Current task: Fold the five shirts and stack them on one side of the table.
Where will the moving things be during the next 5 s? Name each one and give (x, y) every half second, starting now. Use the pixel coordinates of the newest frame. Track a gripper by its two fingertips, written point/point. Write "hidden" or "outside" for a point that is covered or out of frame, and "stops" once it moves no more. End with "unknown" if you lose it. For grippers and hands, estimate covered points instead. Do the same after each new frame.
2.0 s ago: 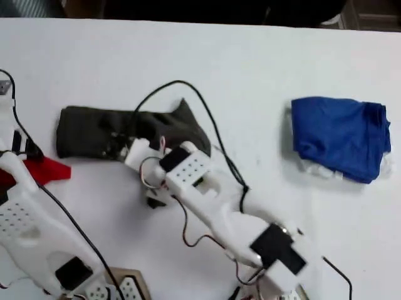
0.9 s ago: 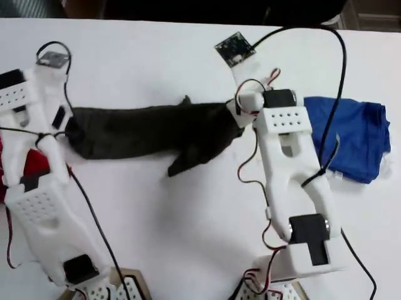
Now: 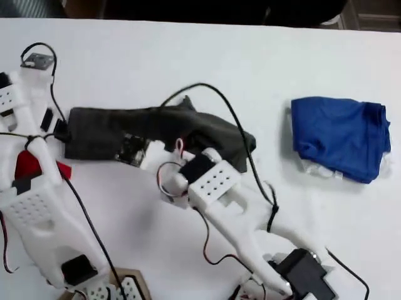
dark grey printed shirt: (163, 139) (163, 137) (158, 134) (156, 135) (158, 140) (160, 141) (160, 141) (158, 139) (157, 137) (158, 131) (160, 129)
left gripper: (71, 138)/(66, 141) (70, 142)/(65, 144) (70, 142)/(65, 144) (70, 142)/(65, 144) (70, 142)/(66, 144) (70, 142)/(66, 144) (78, 141)/(71, 142) (92, 138)/(79, 138) (106, 135)/(88, 135) (107, 133)/(97, 133) (103, 130)/(99, 130)
right gripper: (172, 179)/(190, 158) (169, 166)/(183, 153) (204, 140)/(210, 134) (220, 134)/(225, 130) (217, 153)/(232, 140) (211, 186)/(220, 156) (208, 189)/(213, 157) (208, 169)/(213, 149) (208, 149)/(212, 140) (207, 130)/(215, 125) (206, 143)/(215, 127)

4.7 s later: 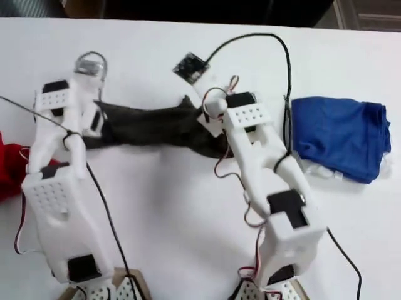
left gripper: (104, 133)/(100, 133) (102, 128)/(98, 128) (100, 124)/(96, 124) stops
right gripper: (206, 123)/(216, 117) (206, 157)/(214, 134) (206, 191)/(211, 151) (205, 167)/(210, 143) (204, 144)/(209, 134) (202, 136)/(207, 131) (199, 138)/(205, 133) (196, 140)/(202, 134) (206, 121)/(215, 115) (219, 98)/(230, 93) (205, 120)/(220, 113)

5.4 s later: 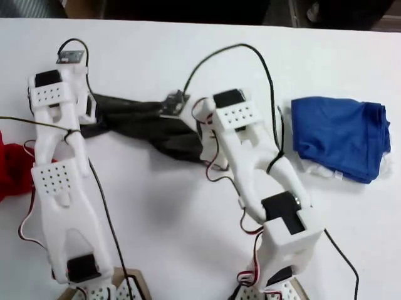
right gripper: (202, 145)/(216, 136) (211, 135)/(225, 128) (213, 130)/(228, 123) (209, 132)/(223, 125) (210, 124)/(219, 120) (223, 121)/(233, 118) (219, 122)/(232, 118) (218, 127)/(226, 124) (219, 115)/(225, 112) (216, 115)/(221, 112) (212, 116)/(218, 113)

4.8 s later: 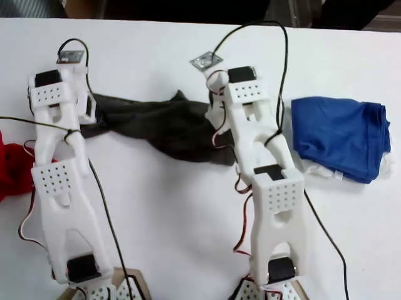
right gripper: (212, 119)/(218, 116) (212, 111)/(218, 108) (214, 106)/(219, 103) (220, 113)/(227, 110) (215, 130)/(230, 124) (216, 133)/(232, 127) (217, 132)/(233, 126) (223, 131)/(239, 126) (226, 131)/(241, 126) (224, 131)/(239, 126) (223, 133)/(235, 129)

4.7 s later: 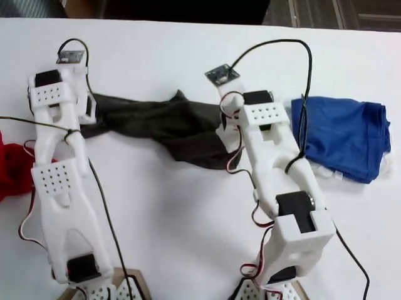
dark grey printed shirt: (168, 127) (168, 128) (168, 128) (168, 128) (169, 128) (171, 127) (174, 126) (183, 126) (191, 126) stops
left gripper: (100, 124)/(96, 124) (100, 124)/(96, 124) (100, 124)/(96, 124) (100, 124)/(96, 124) (100, 127)/(94, 126) (98, 142)/(85, 132) (97, 158)/(77, 138) (106, 159)/(84, 137) (115, 146)/(98, 130) (114, 127)/(105, 119) (123, 129)/(109, 120)
right gripper: (224, 131)/(239, 126) (223, 135)/(233, 131) (223, 137)/(228, 134) (223, 136)/(227, 134) (228, 135)/(232, 133) (254, 128)/(258, 126) (279, 121)/(284, 120) (292, 114)/(297, 113) (293, 114)/(298, 113) (289, 122)/(294, 121) (288, 129)/(293, 127)

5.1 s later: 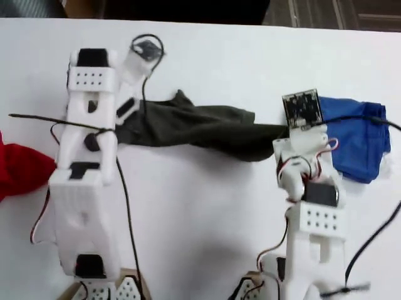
dark grey printed shirt: (187, 128) (192, 129) (192, 126) (186, 124) (185, 124) (185, 130) (181, 142) (177, 154) (178, 159) stops
left gripper: (129, 139)/(108, 125) (125, 155)/(112, 135) (123, 130)/(116, 124) (113, 117)/(108, 115) (110, 118)/(105, 116) (111, 124)/(106, 123) (102, 138)/(97, 138) (93, 153)/(89, 153) (99, 148)/(94, 148) (101, 139)/(97, 139) (92, 135)/(89, 136)
right gripper: (289, 129)/(294, 128) (283, 131)/(288, 130) (283, 131)/(288, 130) (277, 132)/(282, 131) (273, 133)/(278, 131) (280, 130)/(285, 129) (293, 124)/(299, 123) (307, 118)/(313, 117) (279, 108)/(285, 107) (254, 102)/(259, 100) (256, 101)/(261, 99)

